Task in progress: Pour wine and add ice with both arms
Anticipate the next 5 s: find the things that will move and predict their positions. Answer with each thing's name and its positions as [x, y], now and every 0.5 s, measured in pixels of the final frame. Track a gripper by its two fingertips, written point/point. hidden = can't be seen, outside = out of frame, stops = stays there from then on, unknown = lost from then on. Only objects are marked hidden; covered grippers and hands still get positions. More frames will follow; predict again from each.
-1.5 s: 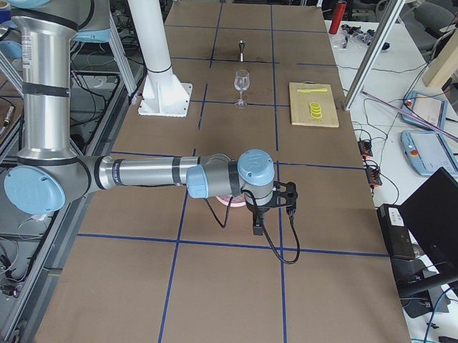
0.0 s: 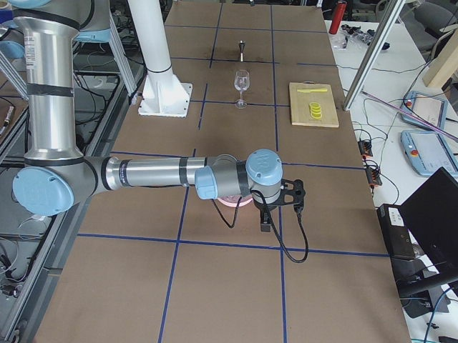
robot's left gripper: [251, 1]/[250, 7] [236, 14]/[236, 19] [225, 28]/[227, 34] [228, 41]/[230, 48] [233, 44]/[234, 51] [233, 48]/[235, 54] [234, 50]/[236, 56] [236, 47]/[238, 54] [239, 45]/[241, 52] [240, 47]/[241, 55] [240, 49]/[242, 57]
robot's right gripper: [267, 199]/[266, 225] [271, 195]/[271, 220] [274, 187]/[273, 213] [276, 183]/[275, 209] [275, 183]/[275, 208] [276, 183]/[275, 208] [276, 182]/[275, 207] stops

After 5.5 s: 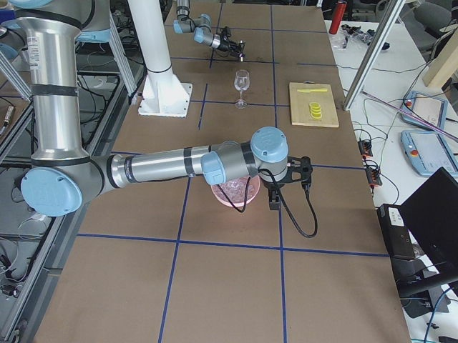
steel jigger: [242, 51] [242, 50] [243, 48] [245, 45] [248, 43] [250, 42] [250, 45] [250, 48] [248, 52] [245, 56] [244, 56]
robot's left gripper: [241, 50]/[243, 56] [242, 51]/[243, 55] [244, 50]/[244, 52] [247, 46]/[247, 48] [251, 44]/[251, 45] [253, 44]/[252, 46] [253, 45]/[253, 47] [253, 50]/[252, 52] [250, 56]/[249, 59] [249, 59]/[247, 63] [249, 59]/[247, 63]
robot's right gripper: [275, 179]/[275, 204] [275, 179]/[275, 204] [275, 179]/[275, 204] [275, 179]/[274, 204] [274, 177]/[275, 202] [270, 168]/[270, 192] [262, 150]/[260, 172] [259, 143]/[257, 165] [257, 139]/[255, 159] stops

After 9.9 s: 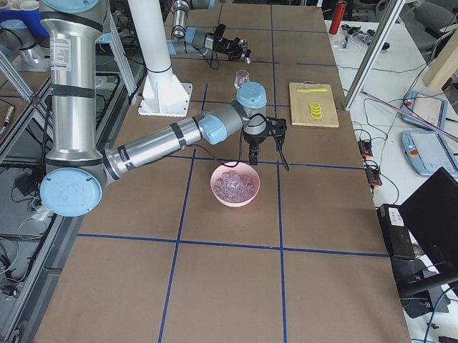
steel jigger: [245, 51] [248, 48] [250, 43] [249, 34] [249, 27] stops
robot's left gripper: [249, 53]/[248, 56] [250, 52]/[249, 55] [253, 41]/[252, 44] [252, 31]/[250, 33] stops
robot's right gripper: [257, 143]/[255, 163] [257, 143]/[255, 163] [258, 142]/[255, 162] [258, 144]/[255, 164] [258, 145]/[255, 165] [257, 147]/[255, 166] [249, 157]/[247, 175] [240, 168]/[238, 186] [238, 173]/[236, 191] [236, 175]/[234, 192] [235, 180]/[233, 190]

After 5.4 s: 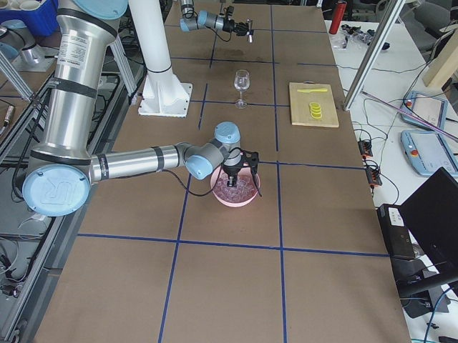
steel jigger: [250, 31] [249, 37] [248, 43] [246, 45] [245, 48] [243, 49] [243, 50] [242, 50] [242, 51] [242, 51] hidden
clear ice cube: [232, 186] [233, 179] [234, 172] [234, 167] [235, 163] [235, 161] [235, 160] [235, 159] [236, 156] [239, 147] [247, 127]
robot's left gripper: [252, 32]/[251, 34] [251, 41]/[250, 42] [250, 45]/[250, 46] [248, 47]/[248, 48] [247, 49]/[246, 50] [246, 49]/[245, 51] [246, 49]/[245, 52] [245, 47]/[244, 53] [243, 48]/[241, 56] [242, 47]/[239, 55] [240, 48]/[237, 55]
robot's right gripper: [234, 181]/[234, 186] [235, 173]/[234, 178] [238, 166]/[237, 170] [239, 160]/[238, 165] [239, 156]/[239, 161] [240, 154]/[239, 159] [240, 153]/[239, 159] [240, 153]/[239, 158] [240, 149]/[239, 155] [242, 142]/[242, 147] [252, 120]/[251, 125]

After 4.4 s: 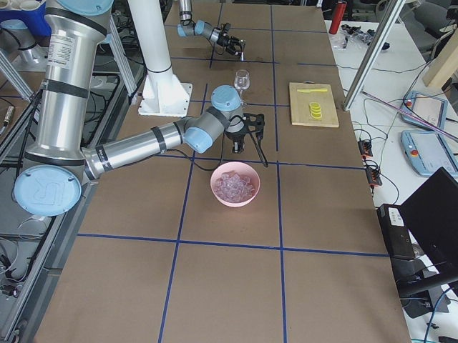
clear ice cube: [238, 152] [245, 131] [253, 112] [252, 109] [251, 104] [249, 94] [247, 83] [245, 74] stops
robot's left gripper: [242, 47]/[240, 55] [241, 48]/[238, 55] [237, 47]/[233, 53] [228, 43]/[223, 48] [217, 46]/[212, 49] [206, 44]/[201, 46] [203, 41]/[200, 43] [202, 36]/[199, 38] [204, 32]/[201, 32] [214, 31]/[210, 31] [221, 28]/[217, 30]
robot's right gripper: [242, 144]/[241, 149] [250, 125]/[249, 130] [255, 106]/[255, 111] [254, 102]/[254, 107] [253, 100]/[252, 105] [250, 91]/[249, 96] [249, 79]/[248, 84] [246, 72]/[246, 76] [246, 70]/[245, 74] [244, 69]/[244, 73] [243, 66]/[243, 70]

